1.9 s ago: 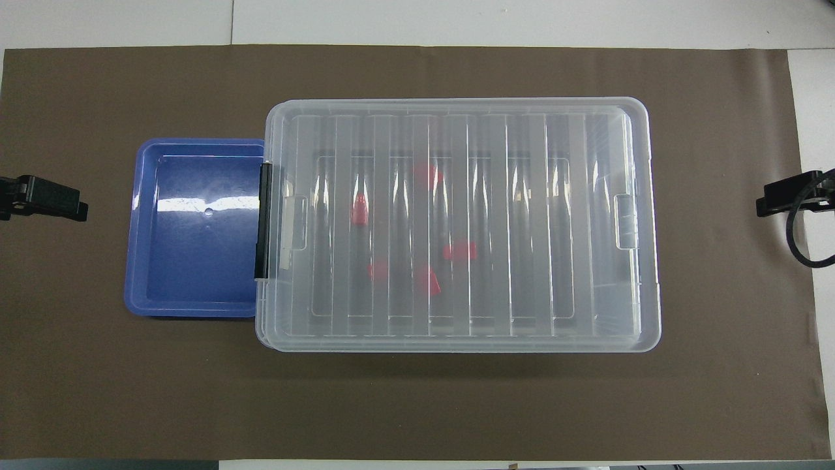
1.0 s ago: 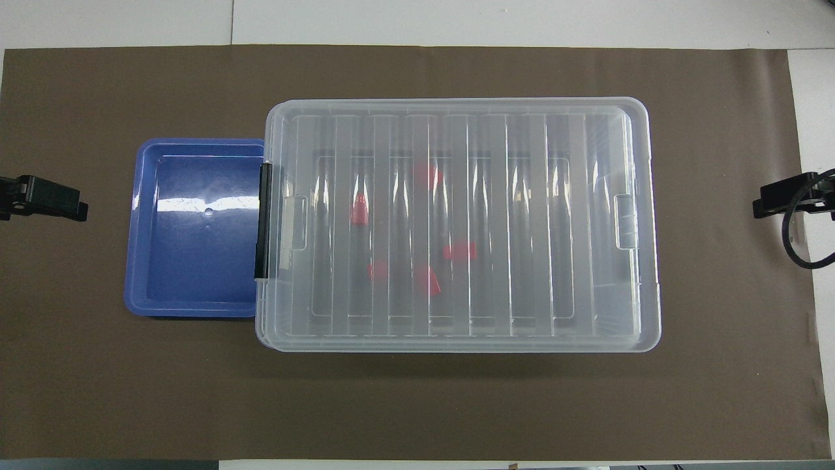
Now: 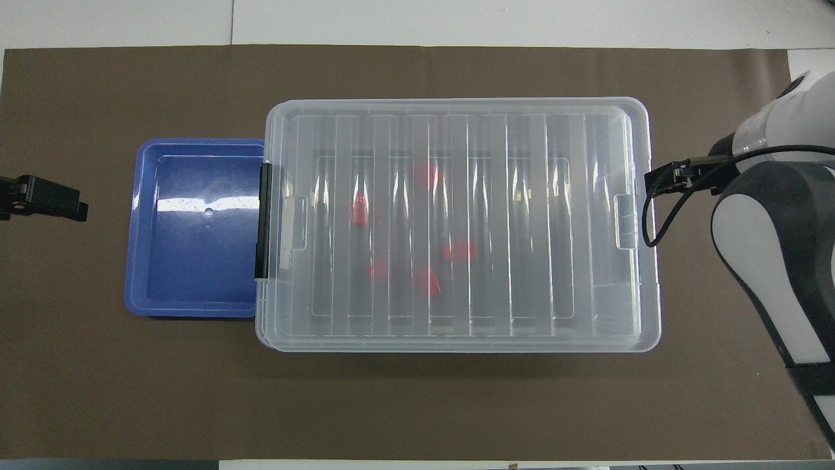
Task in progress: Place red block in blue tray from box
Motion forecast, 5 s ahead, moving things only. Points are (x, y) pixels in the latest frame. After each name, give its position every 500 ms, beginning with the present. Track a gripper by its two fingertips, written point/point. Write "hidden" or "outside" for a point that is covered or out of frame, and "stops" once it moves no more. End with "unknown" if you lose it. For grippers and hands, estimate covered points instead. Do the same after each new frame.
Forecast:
clear plastic box lid: (461, 225) (461, 225) (462, 225) (486, 225) (513, 226) (540, 227) (562, 228) (585, 228) (594, 228) stops
robot's left gripper: (75, 210)/(5, 211) (75, 210)/(5, 211) (77, 219)/(7, 219) (78, 220)/(7, 220) (76, 219)/(4, 217) (104, 203)/(31, 197) (211, 214)/(140, 202) (322, 236)/(256, 232) (362, 231)/(304, 233) (380, 220)/(328, 223) (378, 225)/(330, 228)
robot's right gripper: (710, 187)/(652, 189) (686, 198)/(631, 200) (691, 206)/(637, 206) (712, 206)/(658, 205) (740, 208)/(686, 207) (766, 210)/(713, 211) (788, 212)/(735, 215) (811, 214)/(758, 220) (819, 215)/(766, 221) (834, 205)/(778, 212) outside/(783, 207)

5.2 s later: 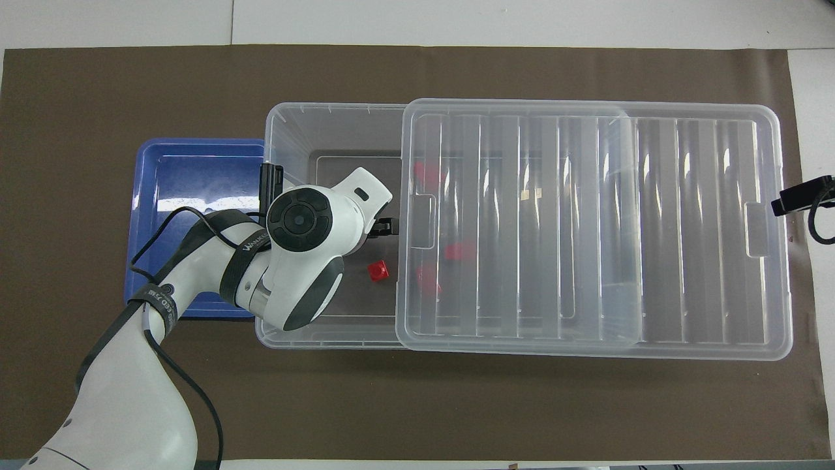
clear plastic box lid: (594, 228) (594, 228) (594, 228) (594, 228) (594, 228) (594, 228) (594, 228) (594, 228) (587, 228) (574, 228) (557, 227)
red block: hidden hidden hidden hidden (331, 225) (269, 218) (219, 213) (197, 210) stops
robot's left gripper: (382, 224)/(335, 226) (372, 210)/(326, 212) (377, 209)/(333, 210) (365, 209)/(349, 209) (347, 214)/(328, 215) (285, 228)/(264, 230) (191, 209)/(170, 210) (190, 214)/(171, 214) (206, 212)/(190, 212) (213, 212)/(185, 213) (192, 203)/(140, 203)
robot's right gripper: outside/(778, 207) (834, 205)/(774, 212) (833, 209)/(773, 214) (834, 208)/(774, 214) (834, 209)/(777, 214) outside (831, 221)/(830, 221) (798, 214)/(798, 215) (778, 213)/(777, 213) (763, 211)/(763, 211) (744, 208)/(743, 208)

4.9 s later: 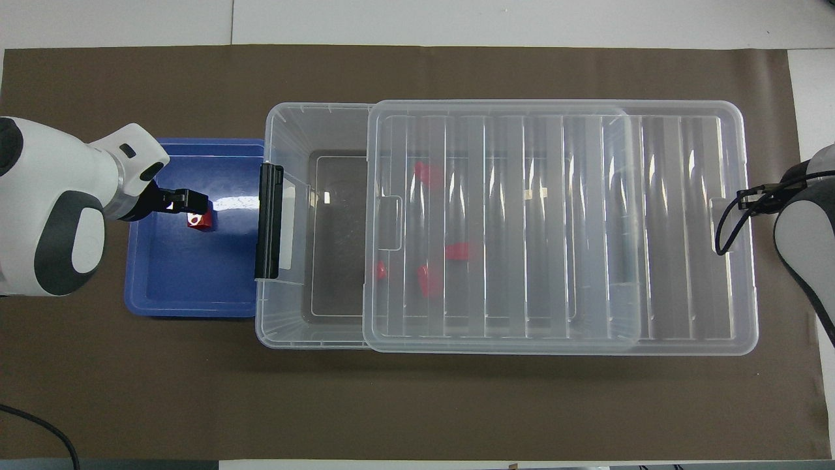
clear plastic box lid: (560, 227) (540, 226) (532, 225) (517, 225) (501, 225) (487, 225) (472, 225) (468, 225) (466, 225) stops
robot's left gripper: (198, 205)/(147, 205) (146, 193)/(84, 193) (113, 213)/(43, 215) (91, 225)/(19, 227) stops
robot's right gripper: (746, 208)/(746, 208) (727, 206)/(726, 206) (718, 205)/(718, 205) (705, 204)/(705, 204) (691, 204)/(690, 204) (675, 204)/(675, 204) (661, 205)/(661, 205) (660, 205)/(659, 205) (657, 205)/(657, 205) (654, 206)/(653, 206) (688, 212)/(680, 210)

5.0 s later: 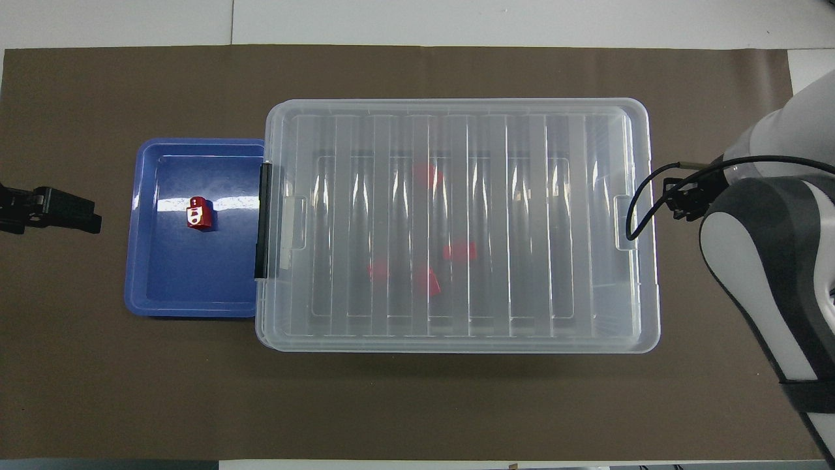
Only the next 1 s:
robot's right gripper: (689, 212)/(680, 211) (805, 215)/(737, 207) outside/(813, 212)

